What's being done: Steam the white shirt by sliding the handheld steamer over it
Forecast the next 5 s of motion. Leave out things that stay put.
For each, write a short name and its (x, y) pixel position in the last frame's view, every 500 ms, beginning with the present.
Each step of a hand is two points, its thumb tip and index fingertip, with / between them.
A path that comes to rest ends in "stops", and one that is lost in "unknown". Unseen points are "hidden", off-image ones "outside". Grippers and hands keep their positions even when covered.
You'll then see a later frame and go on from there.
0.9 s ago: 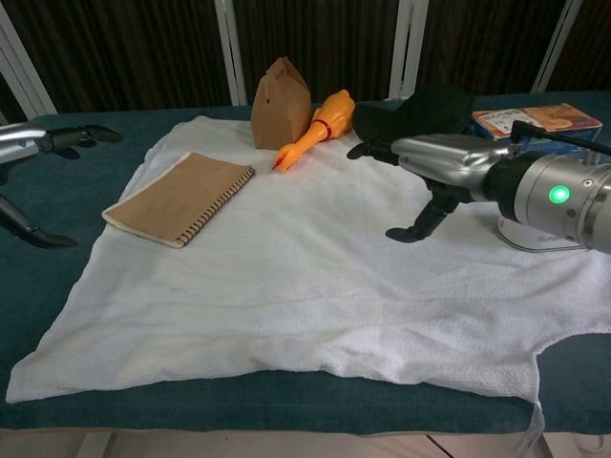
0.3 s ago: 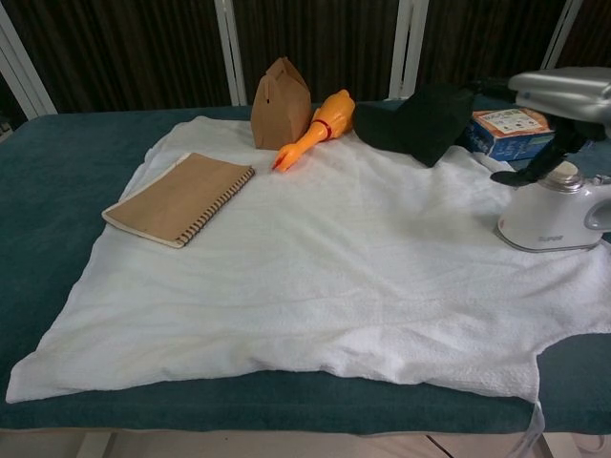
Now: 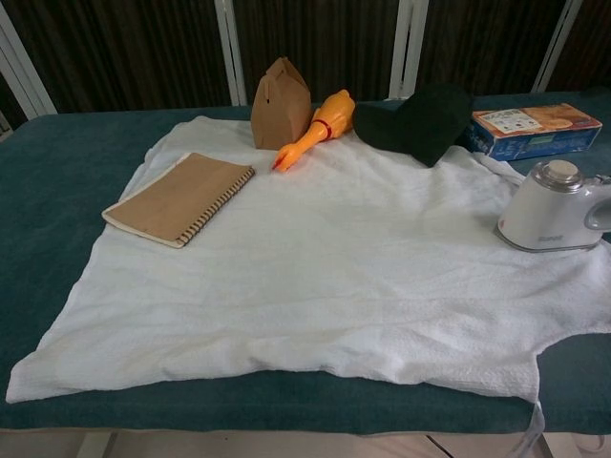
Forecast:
white handheld steamer: (576, 207) (576, 207) (576, 207) (574, 208) (578, 210) (583, 211) (567, 197) (524, 181) (474, 193) (455, 238) (471, 238)
right robot hand: outside (609, 216)/(602, 178) (601, 215)/(604, 178) (592, 216)/(589, 177) (599, 217)/(588, 177) (599, 219)/(587, 180) (578, 204)/(573, 165) (530, 185)/(528, 146) (478, 198)/(475, 160) (461, 247)/(454, 207) (477, 247)/(471, 207)

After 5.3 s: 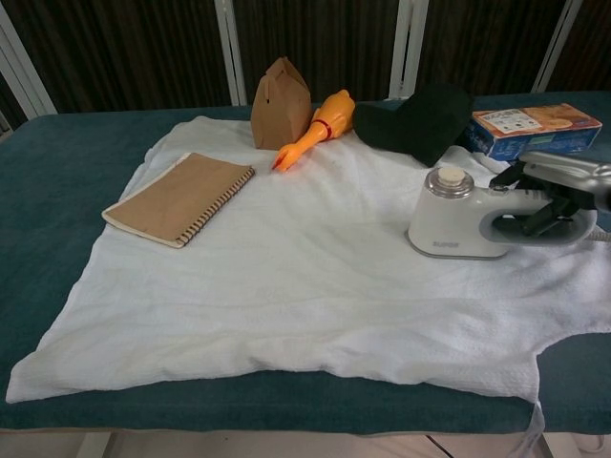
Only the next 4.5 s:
white handheld steamer: (490, 216) (545, 175) (533, 175) (473, 235) (454, 297) (498, 294) (566, 202) (583, 220) stops
right robot hand: (493, 223)/(491, 185) (549, 181)/(554, 146) (538, 183)/(535, 145) (482, 244)/(470, 200) (466, 303)/(447, 259) (515, 300)/(496, 252) (579, 212)/(577, 168) (598, 230)/(600, 190) (609, 226)/(607, 154) outside

